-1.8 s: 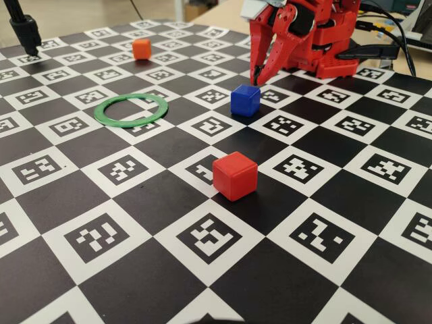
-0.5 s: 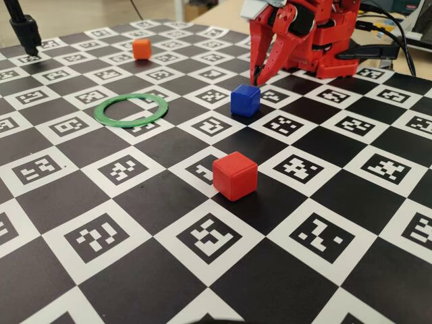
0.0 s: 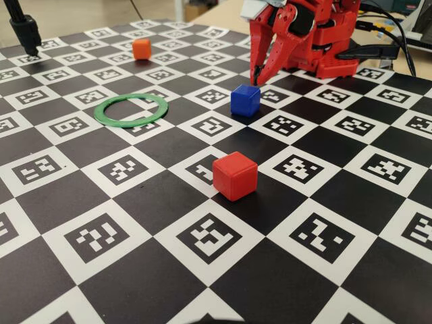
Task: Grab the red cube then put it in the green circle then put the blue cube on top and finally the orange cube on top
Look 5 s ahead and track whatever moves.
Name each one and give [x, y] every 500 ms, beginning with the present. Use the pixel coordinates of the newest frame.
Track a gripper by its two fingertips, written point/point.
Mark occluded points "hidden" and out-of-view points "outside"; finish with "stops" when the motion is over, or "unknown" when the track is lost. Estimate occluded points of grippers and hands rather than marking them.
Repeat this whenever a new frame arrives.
red robot gripper: [259, 84]/[254, 84] [259, 84]/[254, 84] [260, 85]/[255, 86] [259, 84]/[254, 84] outside outside [281, 18]/[311, 17] [223, 71]/[286, 64] [202, 127]/[271, 113] [197, 166]/[264, 146] [191, 188]/[258, 164]

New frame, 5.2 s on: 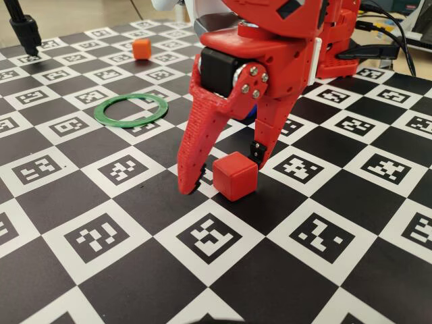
red cube: [235, 176] [234, 177] [236, 144] [238, 111] [216, 45] [157, 7] [140, 17] [136, 44] [133, 66] [131, 79] [130, 91]
red robot gripper: [188, 193]/[256, 168] [190, 193]/[250, 169] [203, 160]/[251, 138] [215, 128]/[251, 107] [200, 54]/[228, 42] [140, 8]/[169, 4] [124, 22]/[153, 15] [119, 49]/[148, 42] [115, 72]/[145, 65] [114, 84]/[143, 77] [112, 97]/[142, 90]

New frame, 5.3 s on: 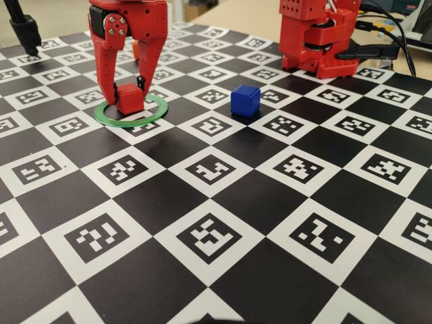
red robot gripper: [111, 104]/[141, 98] [86, 105]/[145, 99] [86, 104]/[153, 97] outside outside outside [215, 54]/[259, 43] [217, 72]/[258, 58] [214, 94]/[254, 80] [215, 109]/[253, 94] [221, 119]/[256, 101]

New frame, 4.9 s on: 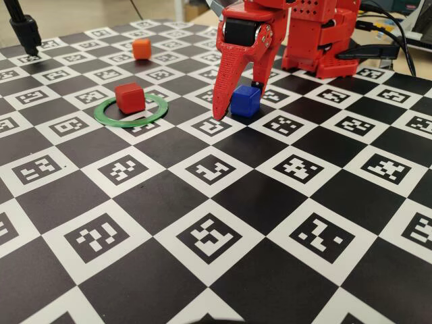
blue cube: [245, 101] [245, 101] [245, 101] [239, 95] [208, 64] [178, 34] [147, 14] [122, 36] [120, 61] [125, 73] [125, 75]
red robot gripper: [219, 119]/[256, 101] [225, 118]/[255, 101] [231, 117]/[254, 101] [229, 109]/[247, 96] [195, 77]/[219, 67] [161, 46]/[191, 38] [129, 25]/[162, 20] [104, 48]/[138, 43] [102, 73]/[136, 68] [108, 85]/[139, 79] [108, 86]/[140, 80]

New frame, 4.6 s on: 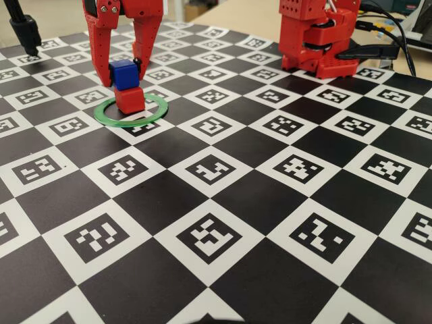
red robot gripper: [108, 86]/[139, 80] [108, 86]/[140, 80] [101, 88]/[142, 81] [95, 89]/[145, 82] [90, 90]/[146, 83] outside outside outside outside outside [101, 10]/[156, 24]

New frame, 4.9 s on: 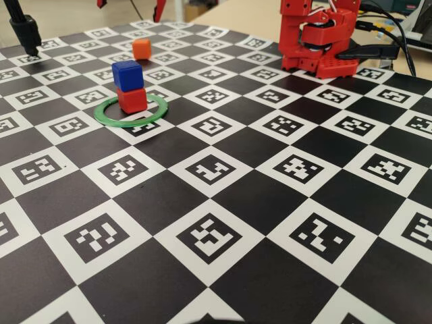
orange cube: [142, 49] [142, 49] [142, 49] [142, 49] [142, 49] [145, 49] hidden hidden hidden hidden [127, 14]
red robot gripper: [101, 7]/[156, 22] [102, 20]/[156, 34] [104, 33]/[156, 47] [110, 45]/[157, 57] [131, 53]/[157, 57] [134, 54]/[157, 57] outside outside outside outside [106, 24]/[141, 25]

